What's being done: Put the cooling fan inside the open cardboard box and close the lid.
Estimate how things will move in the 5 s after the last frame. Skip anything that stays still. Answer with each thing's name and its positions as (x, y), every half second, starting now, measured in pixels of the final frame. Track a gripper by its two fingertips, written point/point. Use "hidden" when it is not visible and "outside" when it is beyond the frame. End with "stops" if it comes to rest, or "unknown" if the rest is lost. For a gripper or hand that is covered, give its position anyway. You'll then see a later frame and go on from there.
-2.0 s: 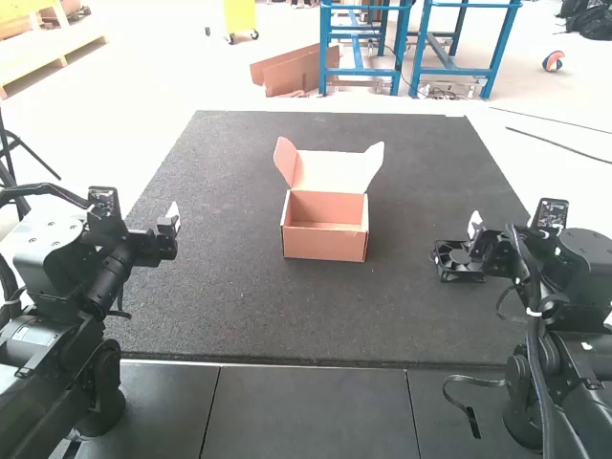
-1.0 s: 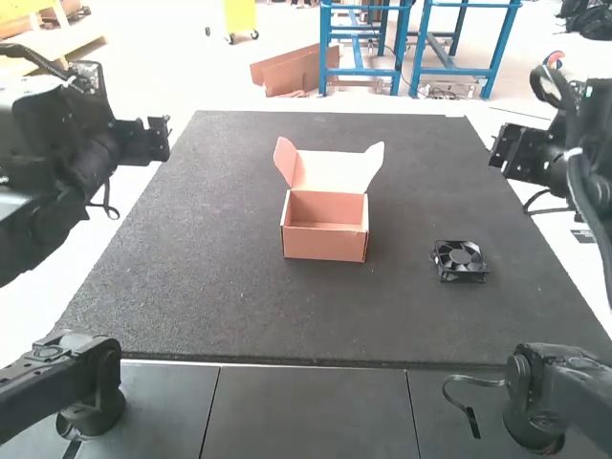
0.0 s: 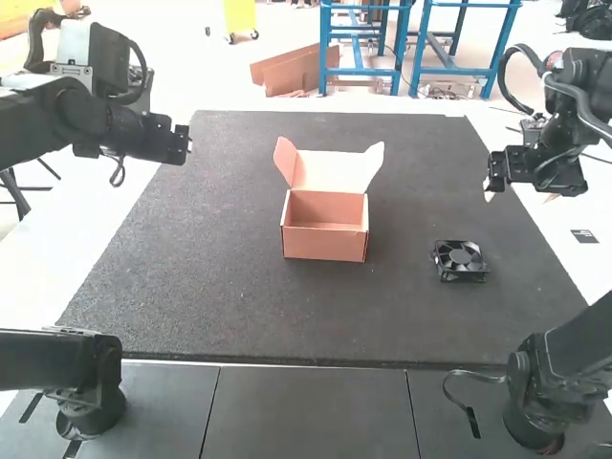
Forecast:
black cooling fan: (460, 261) (460, 261) (460, 261) (460, 261) (460, 261) (460, 261) (460, 261) (460, 261) (470, 259) (469, 235) (441, 198)
robot's left gripper: (137, 142)/(190, 148) (135, 148)/(186, 148) (121, 146)/(173, 148) (120, 146)/(173, 150) (119, 147)/(171, 151) (119, 147)/(171, 151) (118, 148)/(171, 151) (118, 150)/(171, 153) (118, 150)/(171, 154) (121, 161)/(172, 164) (119, 171)/(171, 175)
robot's right gripper: (492, 198)/(541, 198) (491, 238)/(536, 239) (486, 246)/(528, 247) (482, 257)/(523, 259) (481, 259)/(521, 261) (481, 255)/(521, 256) (479, 252)/(519, 255) (477, 259)/(516, 262) (490, 260)/(491, 260) (489, 245)/(489, 245) (464, 204)/(464, 204)

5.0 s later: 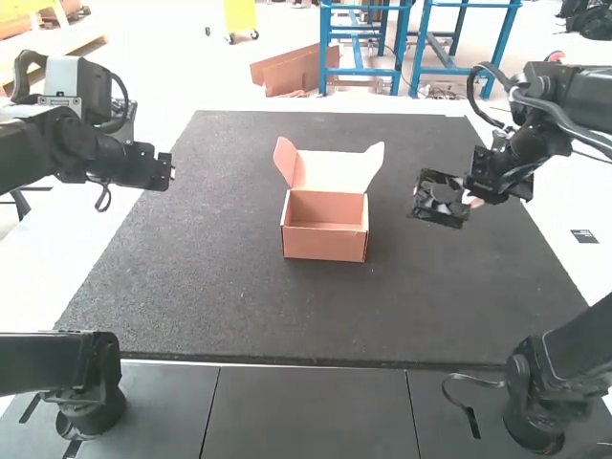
black cooling fan: (441, 198) (383, 179) (338, 174) (332, 194) (327, 216) (319, 229) stops
robot's left gripper: (119, 171)/(171, 175) (116, 176)/(169, 181) (109, 178)/(164, 182) (109, 181)/(164, 186) (108, 183)/(163, 188) (109, 172)/(164, 177) (124, 144)/(175, 148) (180, 131)/(224, 139) (205, 133)/(245, 141) (214, 132)/(253, 138) (232, 134)/(271, 141)
robot's right gripper: (464, 204)/(464, 204) (408, 184)/(408, 184) (361, 176)/(361, 176) (349, 192)/(349, 192) (349, 213)/(349, 213) (316, 169)/(352, 179) (361, 105)/(399, 111) (386, 128)/(426, 131) (379, 135)/(416, 139) (368, 140)/(402, 145) (369, 140)/(396, 145)

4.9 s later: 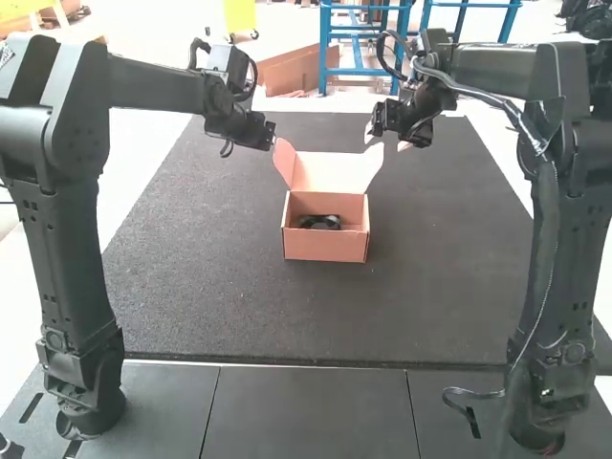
robot's left gripper: (231, 134)/(270, 141) (234, 139)/(272, 145) (241, 145)/(279, 149) (242, 148)/(280, 152) (242, 149)/(280, 154) (246, 151)/(284, 156) (253, 156)/(290, 160) (250, 155)/(288, 159) (252, 172)/(290, 177) (250, 172)/(289, 177) (258, 173)/(296, 179)
robot's right gripper: (368, 140)/(398, 145) (370, 141)/(391, 146) (371, 150)/(384, 153) (374, 147)/(381, 149) (369, 148)/(370, 148) (364, 148)/(364, 148) (371, 150)/(371, 150) (372, 155)/(373, 155) (374, 163)/(374, 163) (371, 170)/(371, 170) (367, 181)/(367, 181)

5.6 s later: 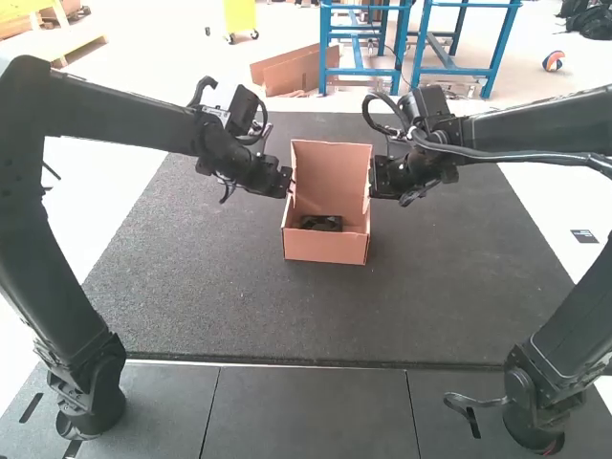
cardboard box with hinged lid: (327, 203) (327, 207) (326, 213) (327, 215) (327, 215) (327, 216) (327, 221) (327, 226) stops
robot's left gripper: (255, 184)/(293, 190) (252, 188)/(291, 194) (248, 189)/(287, 196) (240, 183)/(280, 190) (221, 116)/(266, 122) (264, 117)/(307, 126) (271, 151)/(310, 163) (281, 187)/(319, 200) (284, 203)/(321, 215) (257, 70)/(303, 72) (210, 106)/(256, 111)
robot's right gripper: (369, 192)/(369, 192) (367, 204)/(367, 204) (365, 217)/(365, 217) (354, 228)/(390, 222) (375, 172)/(415, 167) (431, 165)/(475, 161) (425, 168)/(468, 166) (422, 170)/(464, 169) (421, 172)/(463, 172) (417, 124)/(459, 125) (434, 138)/(480, 135)

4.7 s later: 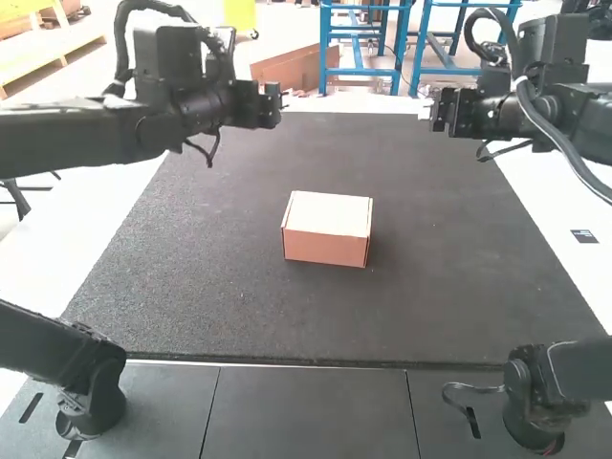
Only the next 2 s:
robot's left gripper: (247, 90)/(290, 93) (185, 133)/(233, 140) (161, 193)/(209, 203) (130, 213)/(180, 211) (129, 215)/(179, 212)
robot's right gripper: (423, 117)/(467, 116) (441, 157)/(489, 153) (445, 210)/(493, 205) (455, 224)/(505, 219) (467, 224)/(520, 221)

